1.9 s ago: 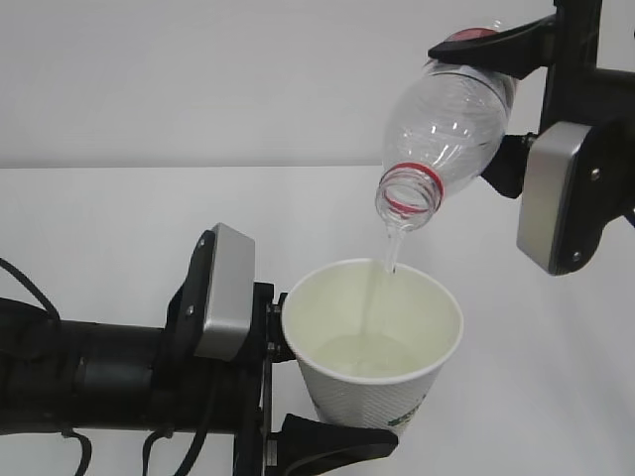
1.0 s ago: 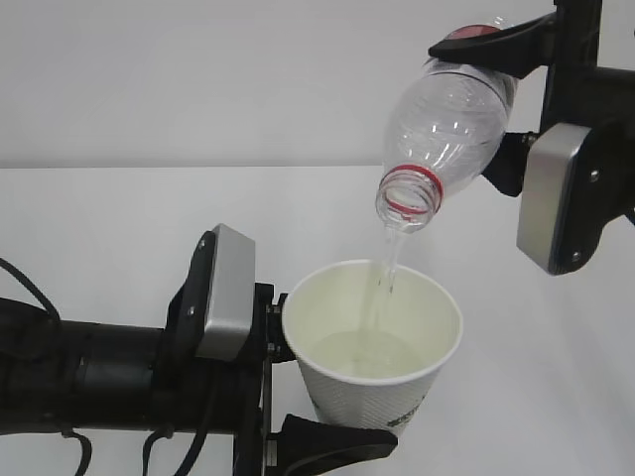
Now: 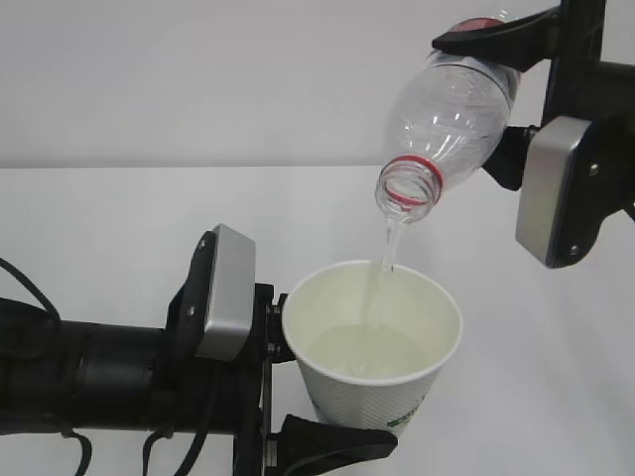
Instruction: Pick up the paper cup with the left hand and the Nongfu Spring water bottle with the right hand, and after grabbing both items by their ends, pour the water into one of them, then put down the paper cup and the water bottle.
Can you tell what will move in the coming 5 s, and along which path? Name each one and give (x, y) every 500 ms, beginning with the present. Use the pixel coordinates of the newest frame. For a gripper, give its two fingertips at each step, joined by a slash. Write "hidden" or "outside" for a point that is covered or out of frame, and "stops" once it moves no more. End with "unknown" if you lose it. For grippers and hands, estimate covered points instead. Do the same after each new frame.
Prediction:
clear water bottle with red label: (453, 112) (455, 108) (456, 104) (457, 100) stops
robot's right gripper: (442, 125)/(443, 55) (444, 117)/(448, 46) stops

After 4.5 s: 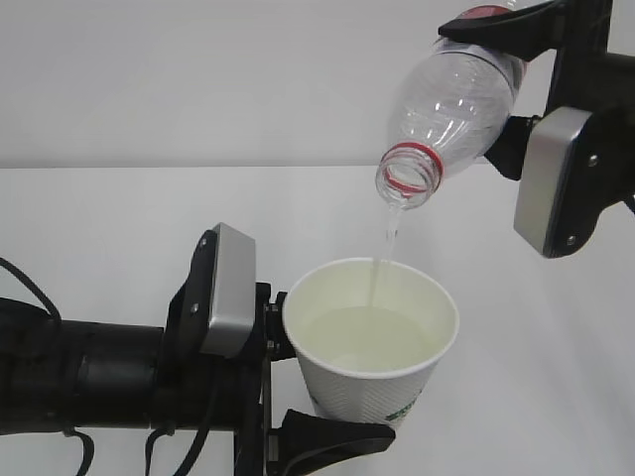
clear water bottle with red label: (457, 99) (459, 95) (461, 91) (461, 85) (463, 73) (469, 60) (472, 58) (486, 82) (515, 117) (553, 155) (585, 170)
robot's right gripper: (446, 114)/(449, 43) (445, 115)/(450, 42) (442, 115)/(452, 40) (440, 116)/(455, 39) (437, 117)/(457, 39) (433, 116)/(461, 41) (431, 115)/(463, 46) (438, 143)/(473, 83) (461, 170)/(505, 127) (498, 191)/(548, 162) (534, 198)/(589, 177)

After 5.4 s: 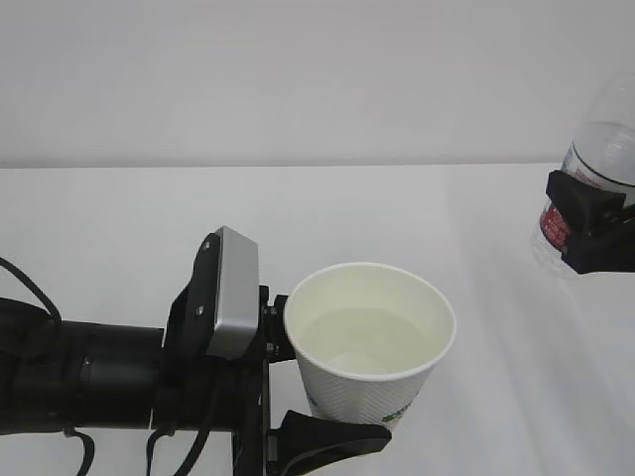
white paper cup: (367, 347) (367, 347) (367, 347) (367, 346) (365, 339) (364, 334) (364, 333) (364, 333) (363, 334) (361, 331) (360, 327)
clear water bottle with red label: (602, 167) (585, 184) (561, 185) (541, 172) (523, 180) (510, 187) stops
robot's left gripper: (367, 359)/(383, 437) (367, 359)/(383, 437) (367, 359)/(383, 437) (367, 359)/(383, 437) (366, 352)/(384, 427) (365, 348)/(384, 422) (364, 347)/(384, 421) (364, 347)/(384, 421) (362, 348)/(381, 421) (361, 347)/(381, 420) (358, 339)/(380, 408)
robot's right gripper: (555, 191)/(612, 173) (536, 211)/(590, 195) (514, 204)/(565, 191) (498, 188)/(546, 178) (479, 197)/(524, 188) (473, 202)/(516, 193) (467, 200)/(523, 189) (467, 196)/(524, 186) (474, 213)/(532, 204) (494, 220)/(555, 210) (521, 214)/(586, 202)

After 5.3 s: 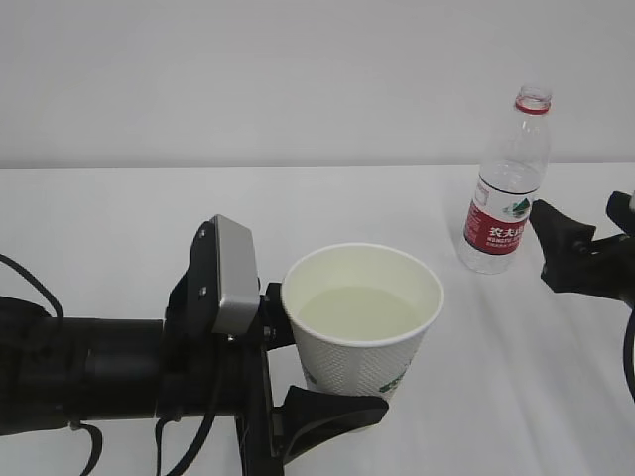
white paper cup: (359, 324) (352, 306) (336, 273) (315, 238) (282, 212) (244, 190) (199, 172) (159, 158) (128, 152) (96, 144) (78, 140)
robot's left gripper: (358, 339)/(380, 408) (355, 327)/(379, 392) (338, 290)/(370, 341) (317, 256)/(354, 297) (290, 232)/(329, 267) (248, 211)/(287, 238) (201, 192)/(242, 212) (167, 182)/(208, 199) (134, 175)/(177, 189) (101, 169)/(146, 178) (77, 166)/(124, 170)
robot's right gripper: (536, 221)/(603, 209) (547, 250)/(613, 238) stops

